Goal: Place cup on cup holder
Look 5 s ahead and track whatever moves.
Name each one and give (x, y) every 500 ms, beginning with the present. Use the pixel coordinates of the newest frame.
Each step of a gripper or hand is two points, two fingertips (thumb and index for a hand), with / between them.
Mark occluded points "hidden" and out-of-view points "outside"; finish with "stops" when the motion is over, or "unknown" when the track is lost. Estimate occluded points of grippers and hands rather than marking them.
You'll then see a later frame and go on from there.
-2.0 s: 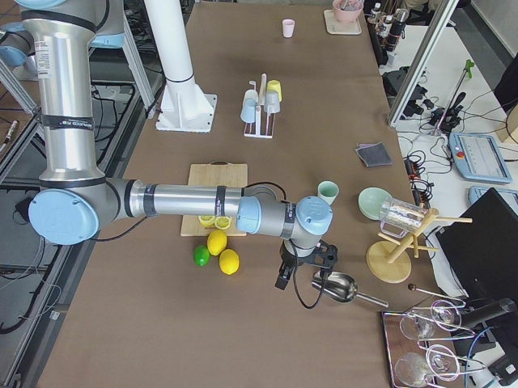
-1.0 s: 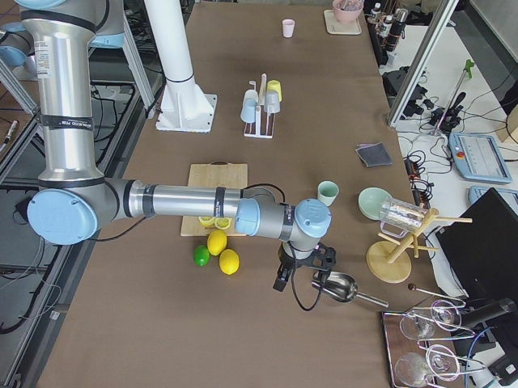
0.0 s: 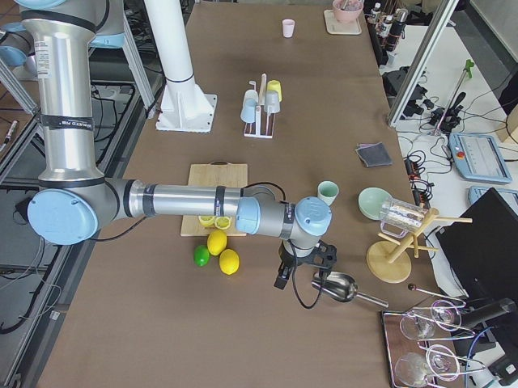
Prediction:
bystander's hand: outside outside outside outside outside (142, 35)/(136, 40) (60, 41)/(55, 46) outside outside outside outside
robot's left gripper: outside outside/(292, 1) (302, 4)/(295, 11) (303, 14)/(295, 22) (299, 20)/(288, 26) (299, 21)/(286, 26) (296, 29)/(283, 32) (292, 32)/(279, 34) (293, 29)/(280, 30) stops
robot's right gripper: (289, 257)/(279, 283) (288, 257)/(279, 283) (288, 259)/(278, 284) (288, 259)/(278, 284) (288, 259)/(278, 285) (288, 259)/(278, 284) (288, 258)/(279, 284) (294, 254)/(286, 280) (302, 241)/(298, 268) (313, 210)/(315, 235) (315, 181)/(322, 200)

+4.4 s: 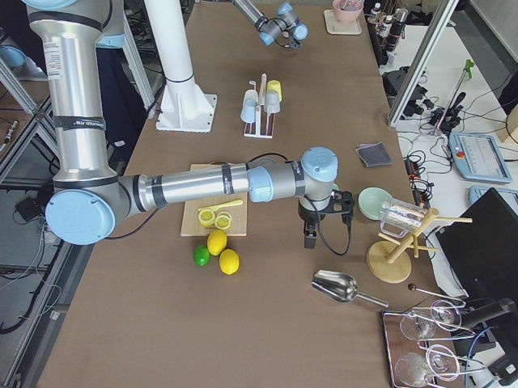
robot's left gripper: (294, 28)/(280, 29) (293, 29)/(280, 29) (291, 28)/(278, 29) (290, 27)/(277, 28) (291, 27)/(278, 28) (292, 26)/(279, 28) (292, 26)/(280, 28) (291, 26)/(278, 28) (291, 26)/(279, 29) (293, 25)/(283, 28) (301, 17)/(292, 20)
robot's right gripper: (309, 220)/(309, 245) (316, 189)/(321, 210) (311, 167)/(320, 183) (308, 168)/(321, 181) (312, 169)/(328, 181) (322, 162)/(339, 172) (325, 165)/(341, 175) (321, 168)/(340, 177) (318, 174)/(339, 182) (323, 176)/(345, 180) (321, 177)/(343, 181)

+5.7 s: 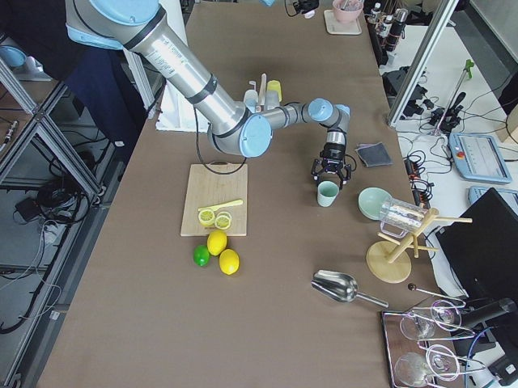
pink cup: (308, 11) (313, 12) (316, 14) (310, 16) (295, 20) (280, 24) (267, 34) (255, 46) (244, 58) (243, 62) (242, 67)
mint green cup: (327, 194) (327, 194) (327, 194) (327, 189) (327, 179) (327, 170) (322, 158) (316, 147) (310, 136) hidden hidden
robot's left gripper: (311, 9)/(301, 14) (317, 11)/(306, 17) (322, 15)/(311, 22) (325, 20)/(315, 28) (322, 18)/(311, 27) (293, 26)/(280, 32) (262, 41)/(247, 41) (253, 55)/(239, 56) (248, 64)/(234, 67) (246, 69)/(233, 73) (247, 73)/(234, 76)
robot's right gripper: (317, 188)/(339, 191) (317, 190)/(339, 194) (316, 192)/(338, 195) (316, 193)/(336, 196) (319, 189)/(335, 192) (320, 174)/(337, 176) (309, 156)/(326, 159) (304, 141)/(320, 146) (305, 126)/(319, 132) (306, 107)/(320, 114) (309, 97)/(323, 105)

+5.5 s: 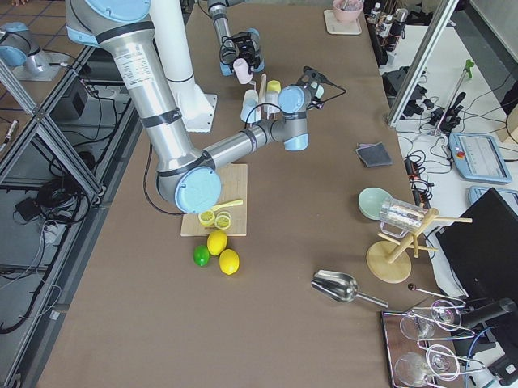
pink cup: (242, 71) (244, 73) (246, 75) (248, 77) (249, 78) (250, 80) (251, 88) stops
mint green cup: hidden hidden hidden (278, 89) (276, 90) (274, 91) (273, 100) (272, 108) stops
robot's left gripper: (248, 76)/(235, 79) (251, 78)/(238, 81) (253, 81)/(240, 83) (255, 82)/(242, 85) (255, 84)/(242, 86) (256, 83)/(242, 86) (259, 81)/(241, 85) (261, 79)/(243, 83) (274, 74)/(255, 78) (293, 71)/(275, 76) (310, 69)/(294, 77)
robot's right gripper: (301, 89)/(315, 98) (286, 83)/(300, 91) (276, 88)/(289, 95) (272, 89)/(286, 94) (271, 90)/(284, 95) (268, 91)/(281, 96) (267, 94)/(280, 98) (266, 95)/(280, 100) (264, 95)/(282, 101) (263, 101)/(282, 107) (264, 130)/(284, 139)

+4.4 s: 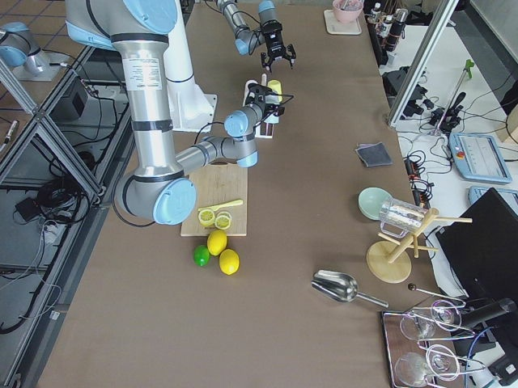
robot's left gripper: (288, 71)/(269, 77) (306, 70)/(289, 77) (317, 61)/(304, 72) (320, 38)/(309, 51) (316, 19)/(307, 32) (301, 2)/(296, 12) outside stops
robot's right gripper: (263, 97)/(282, 103) (262, 121)/(282, 128) (275, 154)/(292, 169) (288, 191)/(296, 214) (285, 224)/(285, 250) (275, 255)/(271, 284) (276, 261)/(271, 290) (276, 260)/(272, 289) (277, 255)/(272, 284) stops

